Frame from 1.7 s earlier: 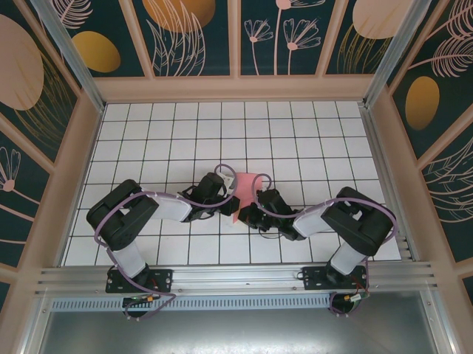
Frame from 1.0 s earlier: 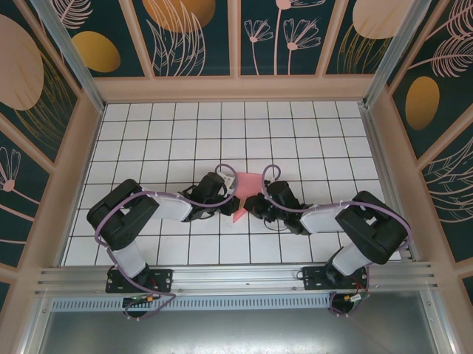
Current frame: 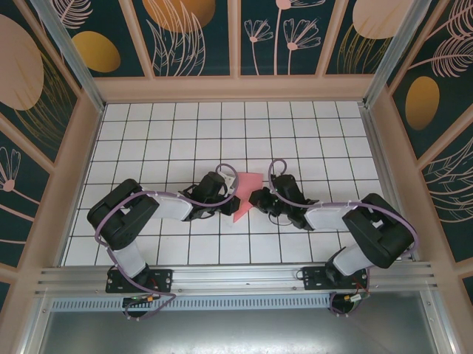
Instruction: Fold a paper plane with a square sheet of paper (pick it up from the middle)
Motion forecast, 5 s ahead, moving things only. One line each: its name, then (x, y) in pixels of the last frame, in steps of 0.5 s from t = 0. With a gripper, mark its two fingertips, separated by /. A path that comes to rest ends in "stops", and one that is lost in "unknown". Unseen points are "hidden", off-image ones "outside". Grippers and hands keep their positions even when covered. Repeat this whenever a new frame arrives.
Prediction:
robot's left gripper: (237, 203)/(239, 203) (237, 203)/(239, 203) (237, 203)/(239, 203) (237, 203)/(239, 203) (238, 202)/(240, 203) (238, 202)/(240, 203) (237, 202)/(240, 203) (236, 202)/(240, 203) (229, 187)/(235, 189) (246, 206)/(249, 207) (242, 209)/(246, 210)

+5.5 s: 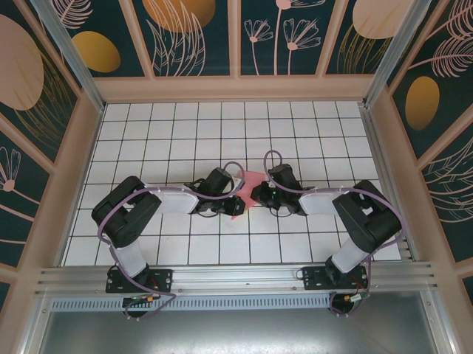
robot's left gripper: (241, 209)/(244, 209) (241, 209)/(243, 209) (240, 208)/(243, 209) (244, 202)/(248, 203) (245, 205)/(246, 205) (243, 209)/(243, 209) (242, 212)/(242, 212) (241, 213)/(241, 213) (238, 216)/(238, 216) (229, 222)/(229, 222) (232, 210)/(232, 210)
robot's right gripper: (251, 195)/(253, 196) (245, 196)/(246, 196) (246, 199)/(247, 200) (246, 199)/(247, 200) (246, 199)/(247, 200) (245, 199)/(246, 199) (245, 199)/(246, 199) (246, 199)/(247, 199) (245, 199)/(246, 199) (245, 199)/(246, 199) (242, 200)/(243, 200)

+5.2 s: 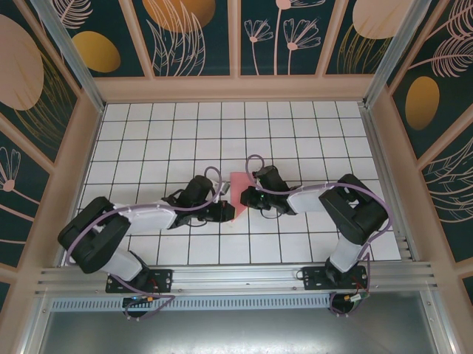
folded pink paper: (242, 192) (242, 191) (242, 190) (242, 190) (242, 190) (241, 190) (238, 194) (235, 198) (234, 204) stops
robot's left gripper: (235, 214)/(236, 214) (235, 215)/(235, 215) (235, 215)/(235, 215) (235, 215)/(235, 215) (234, 215)/(234, 215) (233, 215)/(234, 216) (230, 220)/(230, 220) (223, 217)/(224, 217) (222, 206)/(225, 207) (223, 207)/(226, 208) (223, 206)/(229, 208)
robot's right gripper: (241, 200)/(243, 200) (241, 199)/(242, 200) (238, 197)/(239, 198) (240, 205)/(241, 205) (249, 196)/(250, 196) (258, 187)/(260, 188) (240, 199)/(242, 200) (240, 201)/(242, 202) (244, 198)/(248, 200) (245, 202)/(252, 206) (242, 199)/(248, 204)

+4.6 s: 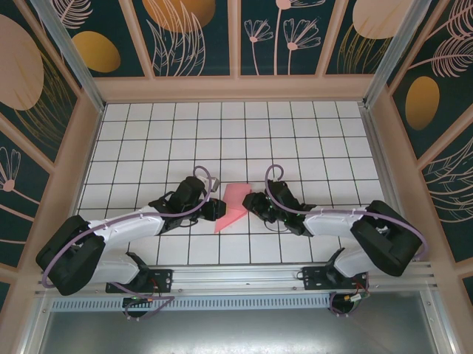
folded pink paper: (234, 205) (234, 205) (234, 204) (234, 204) (234, 204) (234, 203) (234, 203) (234, 204) (236, 205) (241, 206) (247, 208)
robot's left gripper: (222, 207)/(226, 208) (223, 206)/(229, 207) (224, 217)/(234, 221) (221, 216)/(232, 223) (221, 218)/(230, 224) (221, 216)/(230, 221) (222, 216)/(229, 221) (221, 218)/(228, 222) (224, 221)/(225, 222) (233, 222)/(234, 222) (237, 222)/(238, 223)
robot's right gripper: (244, 201)/(251, 205) (240, 199)/(246, 203) (238, 192)/(244, 196) (236, 191)/(241, 195) (235, 190)/(240, 194) (235, 191)/(240, 195) (235, 192)/(240, 195) (235, 192)/(239, 195) (236, 194)/(241, 197) (248, 186)/(256, 190) (250, 199)/(255, 202)

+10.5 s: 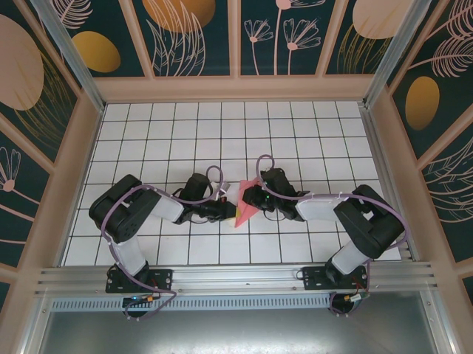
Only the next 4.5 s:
robot's left gripper: (239, 215)/(240, 215) (240, 216)/(240, 216) (240, 216)/(241, 215) (238, 215)/(238, 214) (227, 212)/(231, 211) (229, 209)/(236, 207) (231, 209)/(239, 208) (232, 210)/(237, 210) (231, 210)/(235, 210) (227, 205)/(228, 205)

